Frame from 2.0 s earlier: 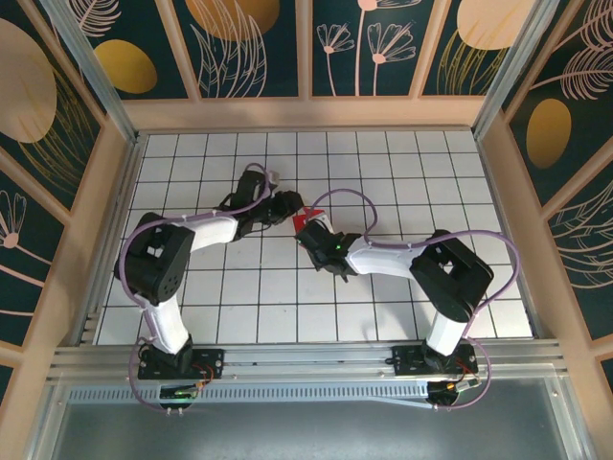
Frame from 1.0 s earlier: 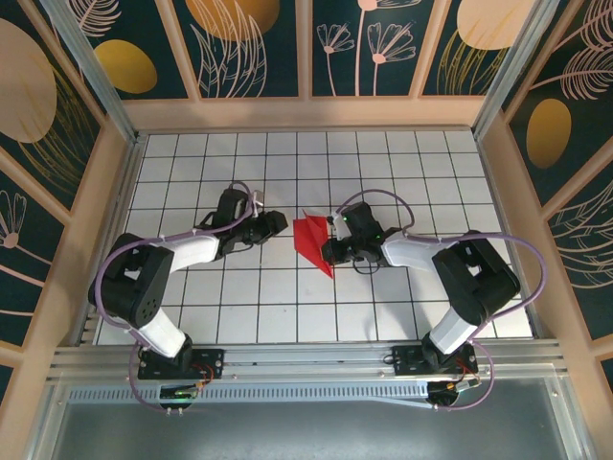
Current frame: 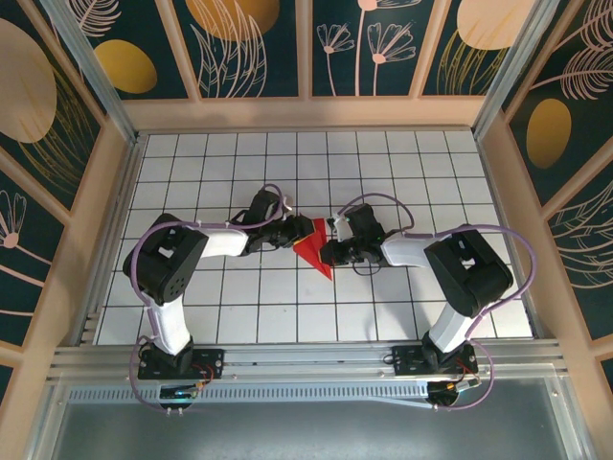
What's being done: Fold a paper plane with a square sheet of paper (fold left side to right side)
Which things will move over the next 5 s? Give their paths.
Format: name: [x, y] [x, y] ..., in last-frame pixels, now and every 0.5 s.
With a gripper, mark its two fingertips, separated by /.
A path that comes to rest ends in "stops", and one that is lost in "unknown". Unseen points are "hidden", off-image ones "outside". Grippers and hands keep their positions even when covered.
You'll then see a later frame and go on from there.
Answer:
robot's right gripper: [320, 258]/[320, 258] [320, 260]/[320, 260] [320, 259]/[320, 259] [319, 260]/[319, 260] [319, 260]/[319, 260] [316, 254]/[324, 255] [321, 245]/[329, 247] [321, 248]/[323, 248] [324, 247]/[325, 247] stops

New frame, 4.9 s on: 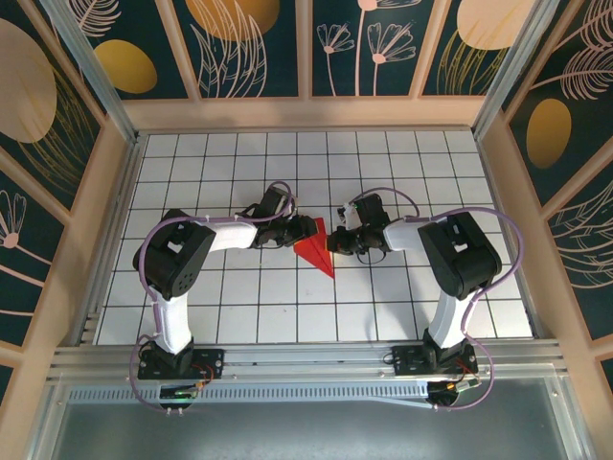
robot's right gripper: [326, 248]/[326, 248] [326, 248]/[326, 248] [326, 249]/[326, 249] [326, 249]/[326, 249] [326, 249]/[326, 249] [326, 249]/[326, 249] [326, 248]/[326, 248] [325, 238]/[331, 239] [329, 249]/[329, 249] [322, 261]/[323, 261] [322, 264]/[322, 264]

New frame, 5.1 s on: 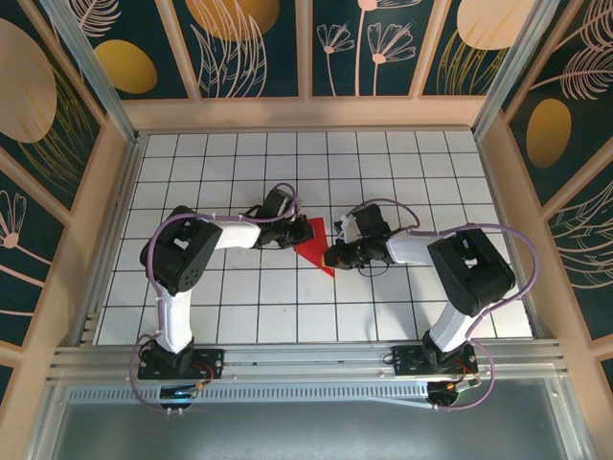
robot's left gripper: [311, 236]/[311, 236] [311, 236]/[311, 236] [311, 236]/[311, 236] [311, 236]/[311, 236] [311, 236]/[311, 236] [311, 236]/[311, 236] [311, 236]/[311, 236] [311, 236]/[311, 236] [311, 236]/[311, 236] [313, 230]/[313, 230] [318, 247]/[318, 247]
robot's right gripper: [323, 264]/[323, 264] [324, 267]/[324, 267] [324, 270]/[325, 270] [325, 272]/[326, 272] [328, 277]/[328, 277] [330, 271]/[330, 271] [318, 254]/[318, 254] [321, 263]/[321, 263] stops

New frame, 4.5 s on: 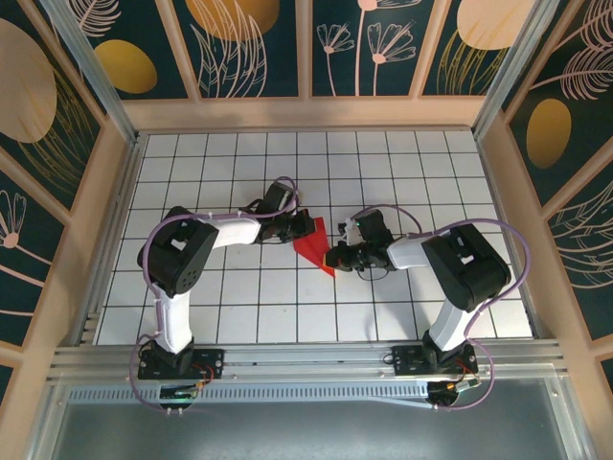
robot's left gripper: [313, 230]/[313, 230] [317, 247]/[317, 247] [323, 242]/[323, 242] [321, 243]/[321, 243] [310, 229]/[310, 229] [300, 215]/[300, 215] [280, 213]/[280, 213] [311, 229]/[311, 229] stops
robot's right gripper: [324, 264]/[324, 264] [324, 264]/[325, 264] [324, 265]/[325, 265] [324, 265]/[325, 265] [324, 265]/[324, 265] [323, 264]/[323, 264] [323, 263]/[323, 263] [322, 263]/[323, 263] [323, 264]/[324, 264] [315, 251]/[315, 251] [312, 258]/[312, 258]

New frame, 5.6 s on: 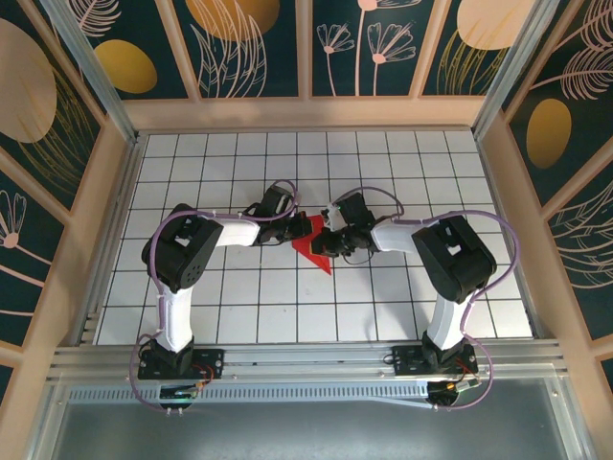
red folded paper: [310, 240] [310, 240] [310, 240] [310, 240] [310, 240] [310, 240] [310, 240] [310, 240] [310, 240] [312, 231] [316, 211]
robot's left gripper: [309, 229]/[309, 229] [309, 229]/[309, 229] [309, 230]/[309, 230] [309, 230]/[309, 230] [309, 230]/[309, 230] [309, 230]/[309, 230] [309, 230]/[309, 230] [310, 224]/[313, 223] [282, 211]/[291, 209] [261, 216]/[273, 213] [259, 211]/[275, 206]
robot's right gripper: [311, 252]/[311, 252] [312, 253]/[312, 253] [312, 256]/[312, 256] [315, 263]/[315, 263] [315, 267]/[315, 267] [316, 271]/[316, 271] [317, 277]/[317, 277] [328, 255]/[333, 256] [322, 244]/[331, 245] [316, 240]/[323, 241] [323, 229]/[323, 229]

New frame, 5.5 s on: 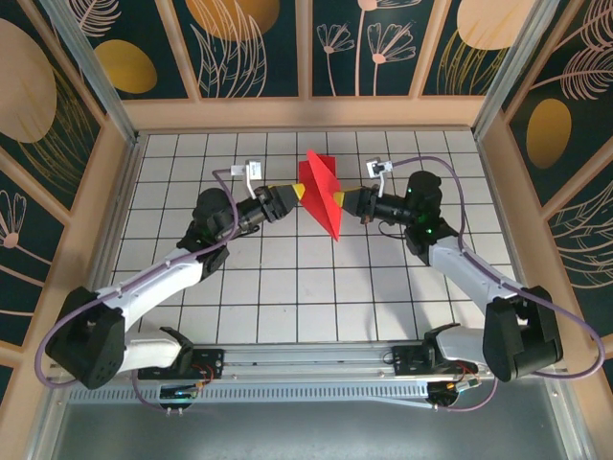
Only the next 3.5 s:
robot's left gripper: [295, 186]/[302, 187] [310, 186]/[315, 187] [312, 184]/[312, 184] [311, 181]/[311, 181] [310, 180]/[310, 180] [314, 181]/[314, 181] [310, 183]/[313, 183] [257, 186]/[273, 185]
robot's right gripper: [335, 196]/[335, 196] [330, 202]/[330, 202] [329, 203]/[329, 203] [343, 205]/[350, 197] [329, 224]/[335, 218] [328, 205]/[330, 202] [334, 200]/[334, 200] [325, 196]/[325, 196]

